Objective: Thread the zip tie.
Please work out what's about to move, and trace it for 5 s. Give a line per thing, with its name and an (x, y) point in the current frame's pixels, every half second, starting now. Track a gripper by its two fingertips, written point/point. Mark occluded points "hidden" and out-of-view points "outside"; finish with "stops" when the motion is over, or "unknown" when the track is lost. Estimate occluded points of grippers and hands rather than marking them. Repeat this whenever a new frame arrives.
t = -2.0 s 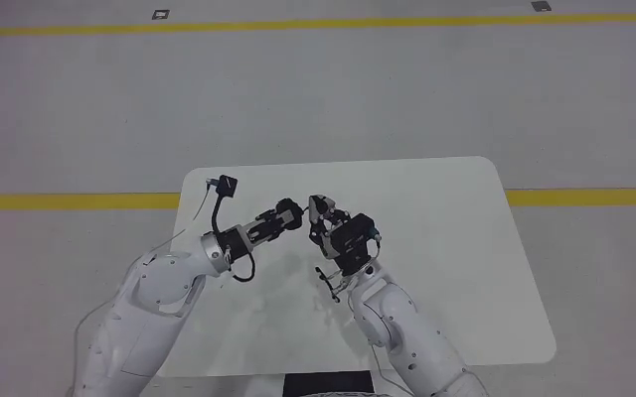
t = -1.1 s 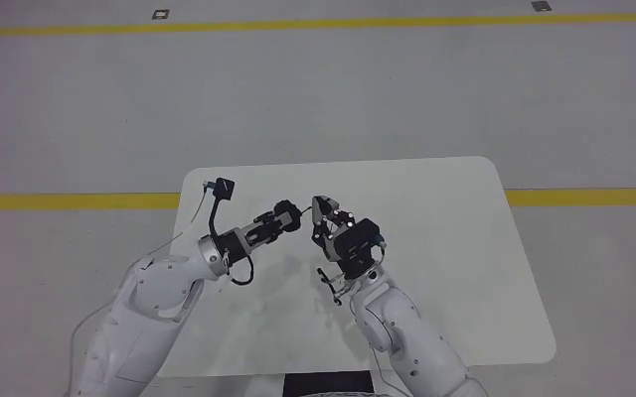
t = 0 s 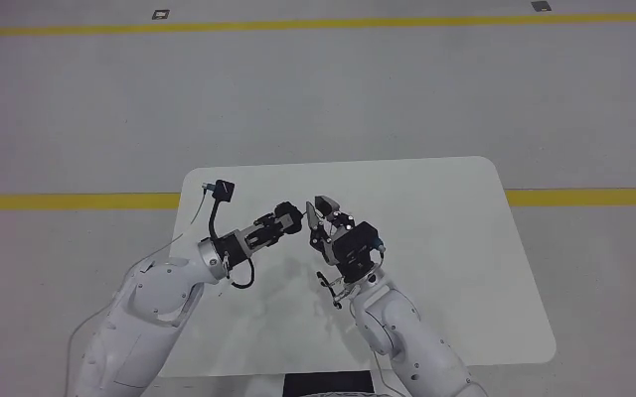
black zip tie: (315, 210) (309, 205) (299, 191) (296, 189) (284, 177) (284, 177) (281, 176) (279, 177) (282, 178) stops
black round holder with thin eyelet stem: (290, 216) (285, 212) (281, 204) (281, 204) (277, 200) (278, 202) (277, 202) (276, 204) (279, 205) stops
left gripper: (291, 218)/(287, 223) (285, 213)/(282, 218) (277, 203)/(281, 211) (276, 201)/(282, 211) (270, 196)/(279, 206) (270, 197)/(280, 209) (268, 197)/(279, 209) (267, 199)/(278, 211) (271, 200)/(281, 212) stops
right gripper: (307, 202)/(317, 197) (298, 213)/(340, 189) (306, 217)/(364, 188) (302, 216)/(360, 190) (304, 213)/(361, 185) (302, 208)/(359, 180) (302, 207)/(358, 179) (301, 200)/(343, 178) (301, 197)/(321, 185) (298, 198)/(315, 186) (296, 198)/(308, 189)

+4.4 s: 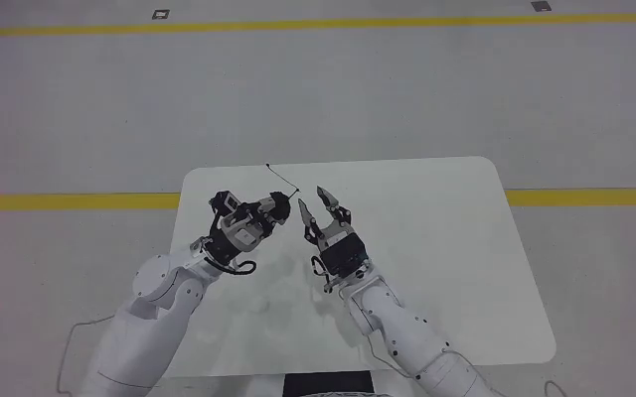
black zip tie: (283, 179) (284, 180) (284, 181) (285, 182) (293, 178) (294, 185) (297, 189) (302, 190) (303, 192) (306, 194) (310, 191)
right gripper: (298, 198)/(317, 186) (297, 198)/(310, 189) (295, 198)/(302, 192) (298, 196)/(301, 193) (299, 197)/(301, 195) (302, 198)/(304, 196) (304, 197)/(306, 196) (306, 196)/(308, 195) (307, 196)/(309, 195) (309, 197)/(311, 196) (307, 202)/(327, 191)

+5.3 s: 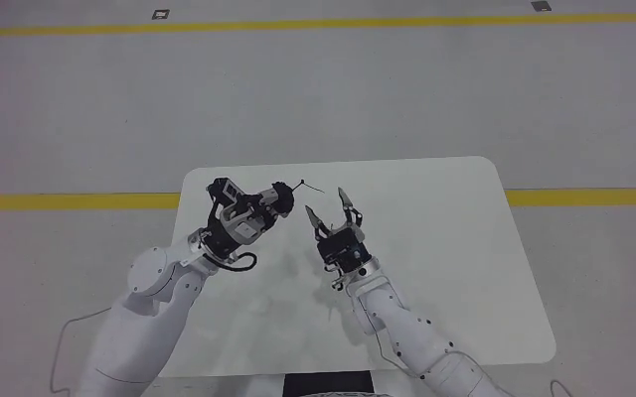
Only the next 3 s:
black zip tie: (312, 188) (324, 189) (309, 183) (291, 189) (284, 194) stops
black round holder with thin eyelet stem: (283, 197) (292, 199) (273, 195) (250, 201) (242, 206) stops
left gripper: (274, 192)/(285, 203) (282, 195)/(293, 206) (261, 190)/(274, 203) (237, 196)/(251, 209) (229, 200)/(243, 213) stops
right gripper: (305, 205)/(339, 188) (301, 216)/(354, 192) (301, 216)/(354, 192) (326, 211)/(381, 190) (371, 202)/(429, 187) (378, 201)/(437, 188) (378, 201)/(437, 188)

